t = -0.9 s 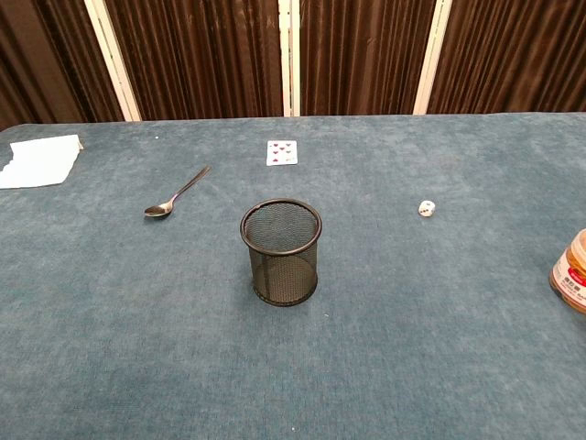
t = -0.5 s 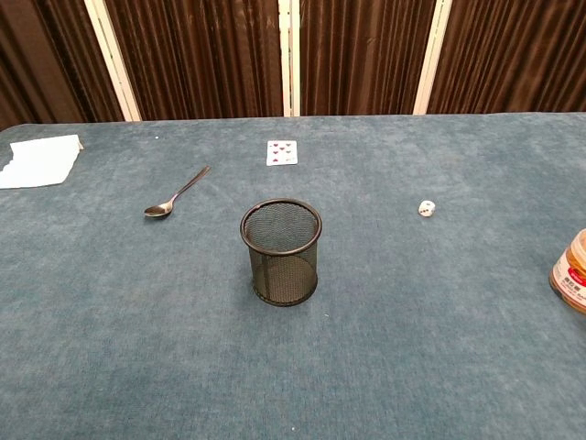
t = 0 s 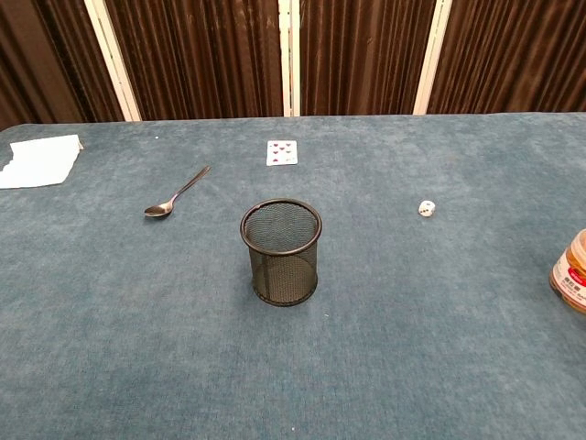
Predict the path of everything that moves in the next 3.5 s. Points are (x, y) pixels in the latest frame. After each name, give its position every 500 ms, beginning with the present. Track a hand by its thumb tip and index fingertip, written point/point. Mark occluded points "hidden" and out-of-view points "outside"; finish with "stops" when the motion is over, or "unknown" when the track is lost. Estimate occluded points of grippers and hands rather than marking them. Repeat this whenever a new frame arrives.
white die: (427, 208) (427, 208) (427, 208) (427, 208) (427, 208) (429, 213) (421, 188) (414, 122)
robot hand with orange fingertips: outside (474, 156)/(453, 107) (435, 198)/(419, 159) (433, 207)/(423, 180) (427, 212)/(422, 193) (426, 218)/(425, 206) (416, 194)/(417, 181) (407, 131)/(407, 116)

